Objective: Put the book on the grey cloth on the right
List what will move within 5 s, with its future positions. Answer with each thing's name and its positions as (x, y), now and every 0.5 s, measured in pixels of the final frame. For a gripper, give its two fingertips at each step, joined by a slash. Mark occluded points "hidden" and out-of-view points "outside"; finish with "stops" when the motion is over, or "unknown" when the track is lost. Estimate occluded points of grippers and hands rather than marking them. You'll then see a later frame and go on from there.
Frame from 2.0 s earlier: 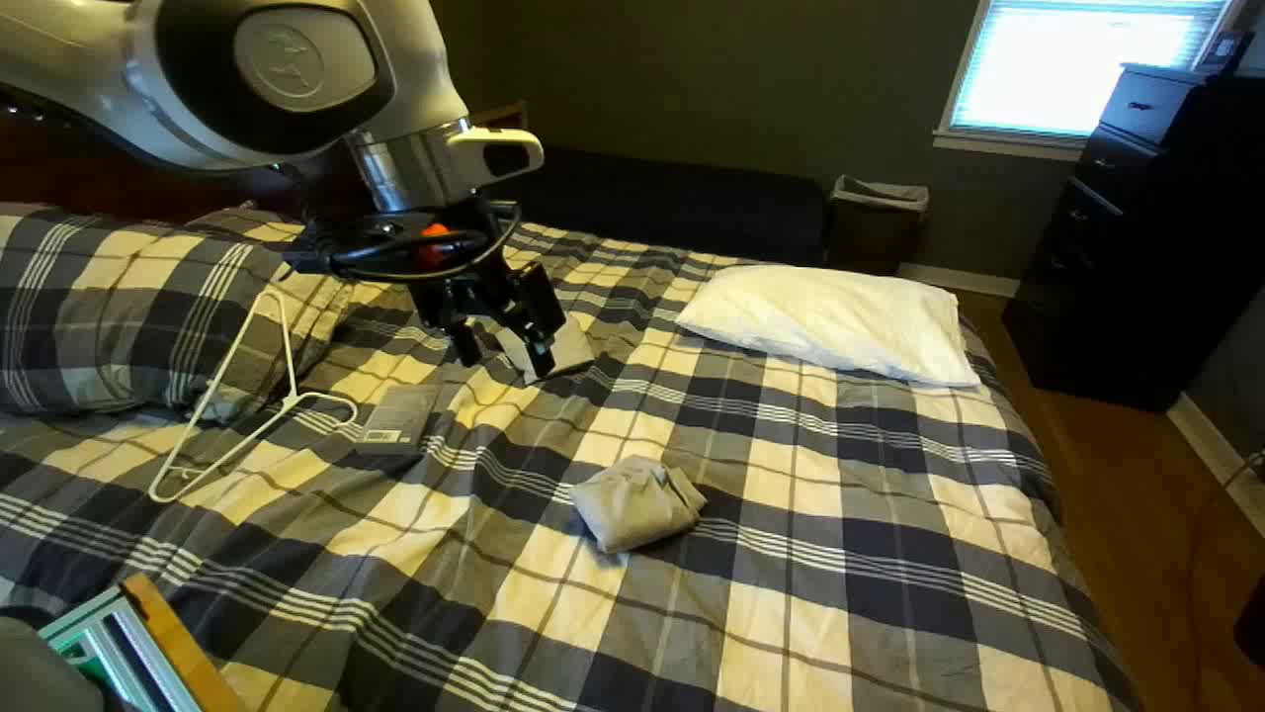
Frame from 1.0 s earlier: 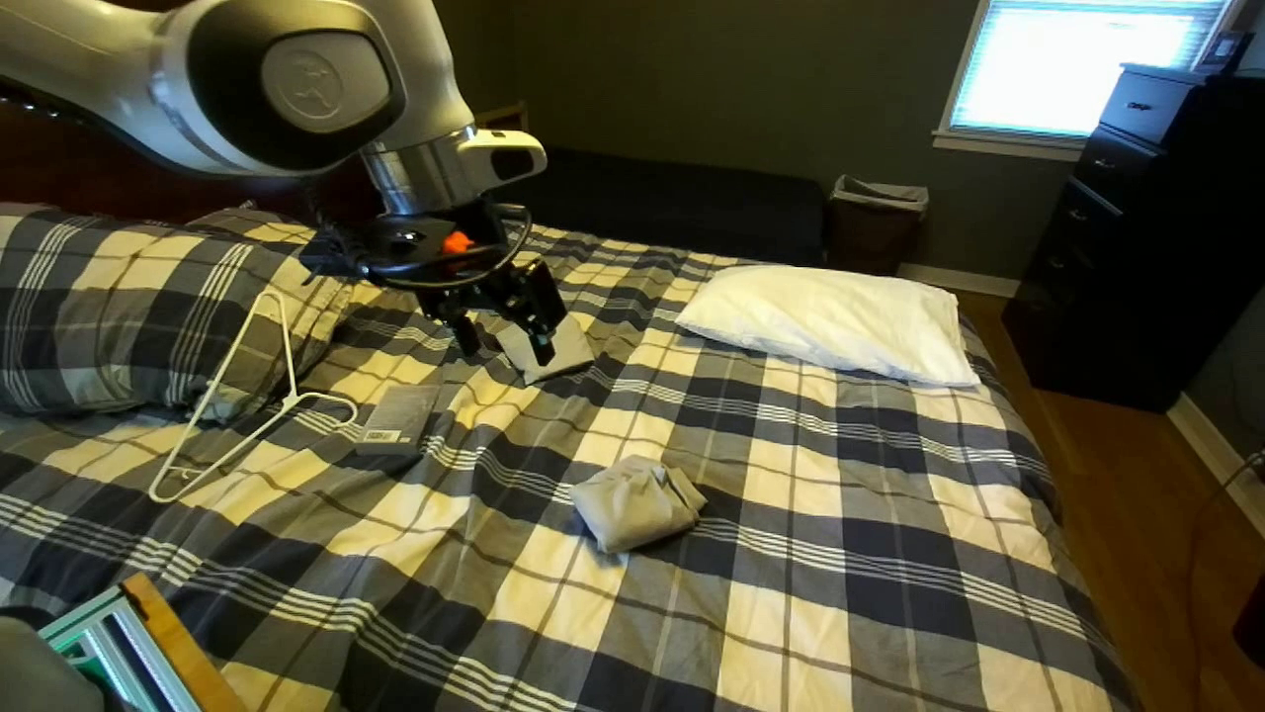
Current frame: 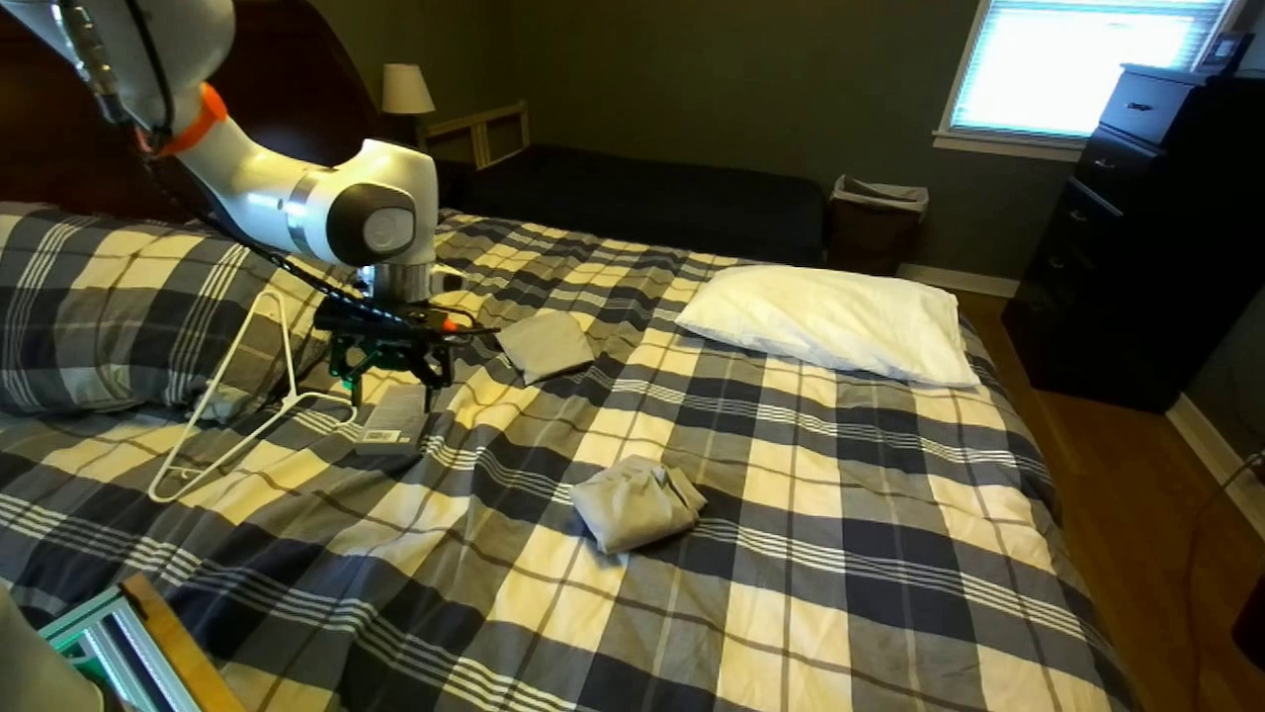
gripper: (428, 410)/(362, 405) (433, 405)/(370, 401) (448, 407)/(393, 405) (445, 426)/(392, 421) (431, 409)/(381, 400) (429, 414)/(385, 398) (432, 422)/(391, 403) (433, 433)/(392, 415) (421, 436)/(380, 418) (398, 423)/(381, 415) (399, 413)/(385, 407)

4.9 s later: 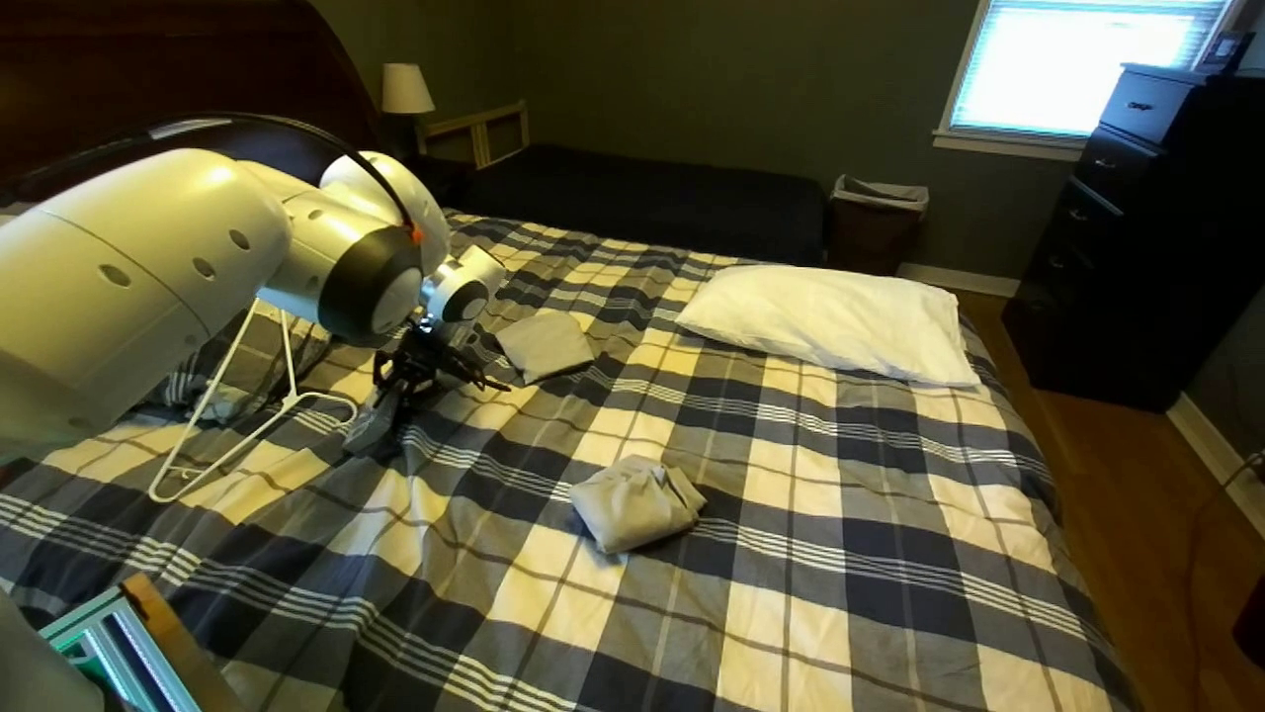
grey paperback book: (379, 417) (394, 412) (398, 407) (402, 408) (410, 417) stops
gripper: (393, 413)/(379, 408) (414, 404)/(399, 398) (409, 392)/(394, 386) (402, 385)/(388, 382) (405, 390)/(398, 389) (440, 399)/(407, 392) (455, 411)/(412, 397) (419, 403)/(376, 391) (442, 405)/(402, 393) (458, 422)/(420, 407) (462, 429)/(426, 411)

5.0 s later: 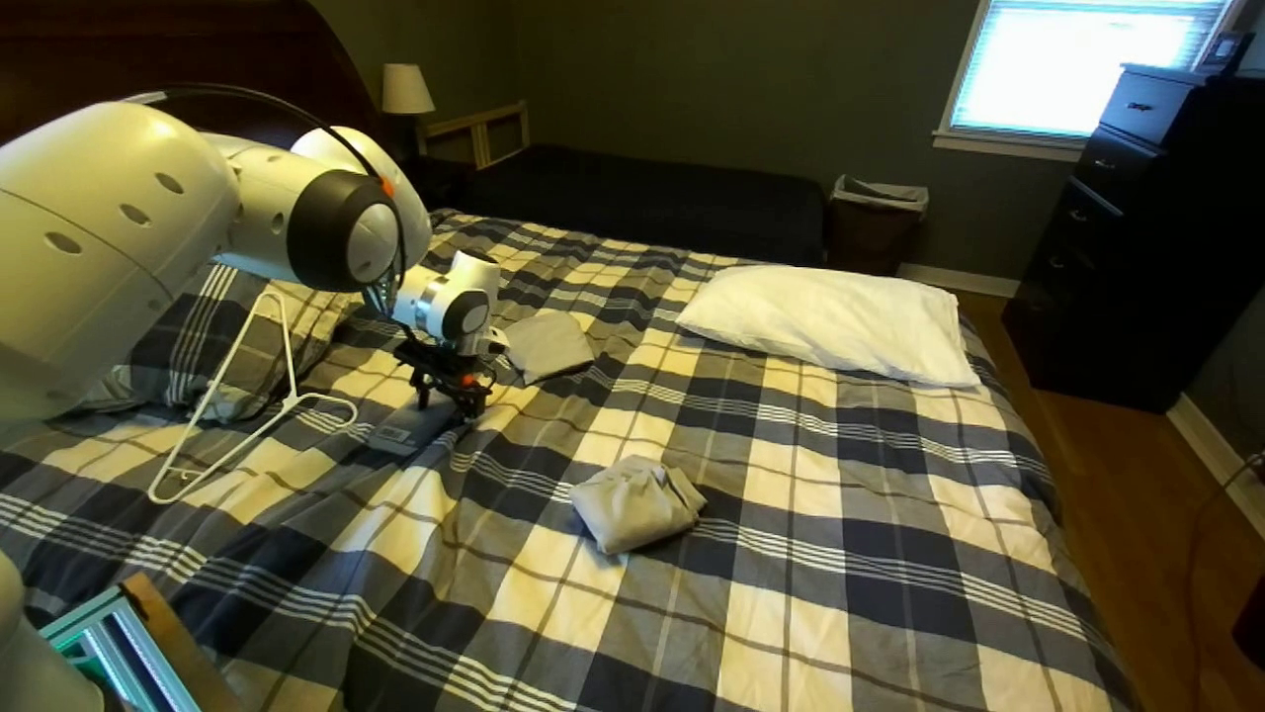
grey paperback book: (413, 421) (411, 419) (411, 419) (411, 419) (411, 419) (411, 419) (411, 420) (410, 420) (409, 421) (400, 420) (385, 413)
gripper: (462, 429)/(426, 411) (456, 410)/(418, 392) (449, 396)/(410, 379) (462, 411)/(422, 392) (441, 419)/(399, 399) (435, 425)/(393, 406) (440, 424)/(399, 405) (439, 425)/(398, 406) (440, 439)/(400, 419) (433, 431)/(390, 414) (416, 411)/(372, 396)

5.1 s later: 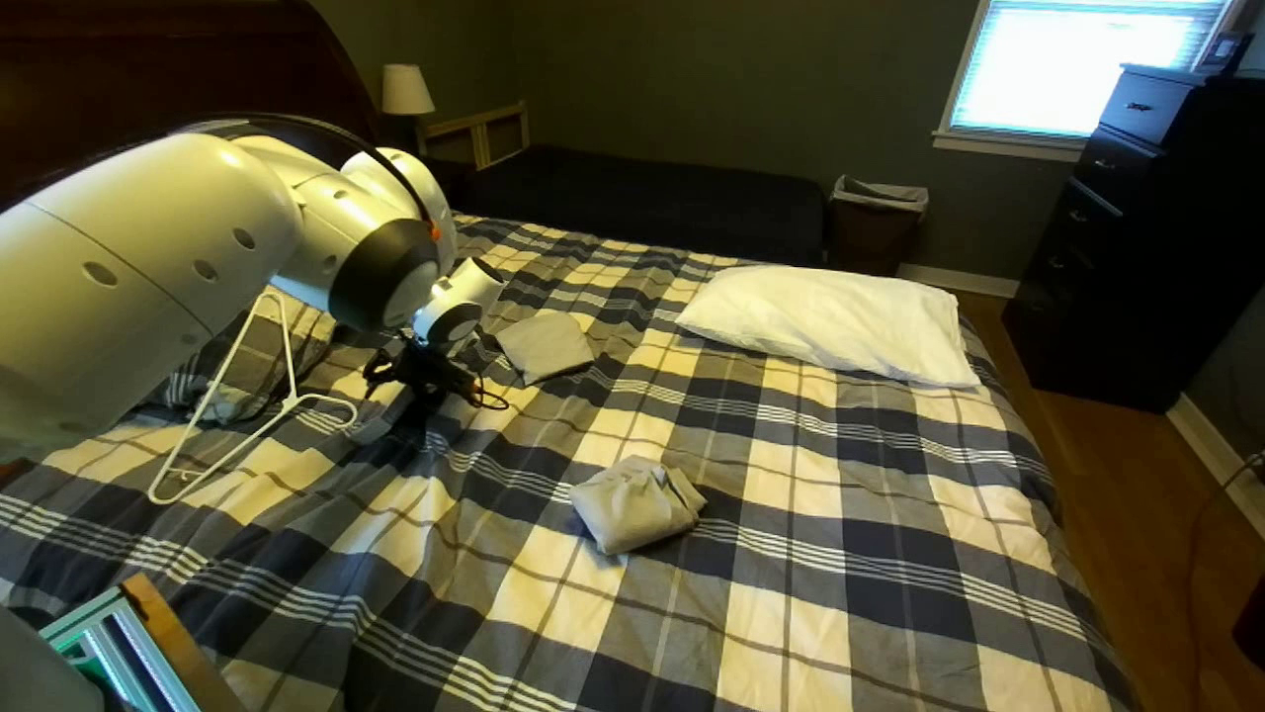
grey paperback book: (383, 411) (382, 408) (407, 379) (435, 349) (466, 332) (510, 354) (548, 375) (572, 395) (593, 415) (613, 444) (619, 463)
gripper: (412, 410)/(371, 397) (395, 413)/(377, 408) (401, 390)/(385, 387) (416, 330)/(400, 329) (490, 338)/(475, 333) (501, 353)/(488, 344) (560, 396)/(551, 383) (594, 423)/(586, 406) (596, 430)/(589, 414) (612, 454)/(605, 437) (615, 472)/(608, 454)

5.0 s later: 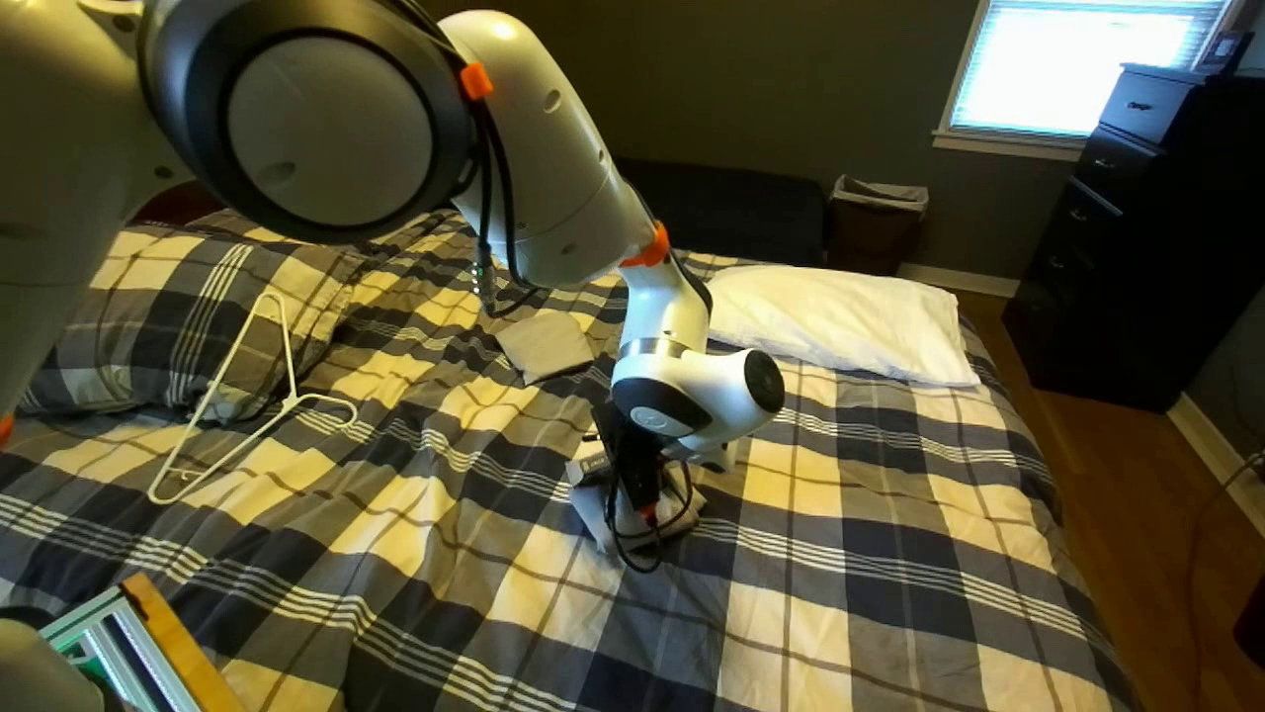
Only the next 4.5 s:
grey paperback book: (619, 463) (624, 481) (626, 488) (628, 492) (629, 492) (629, 492) (629, 492) (629, 492) (636, 501) (643, 504)
gripper: (615, 472)/(608, 454) (618, 492)/(611, 468) (665, 512)/(650, 460) (669, 495)/(647, 448) (647, 470)/(621, 437) (613, 457)/(591, 430) (613, 477)/(597, 445) (619, 481)/(604, 448) (634, 502)/(621, 467) (652, 518)/(639, 483)

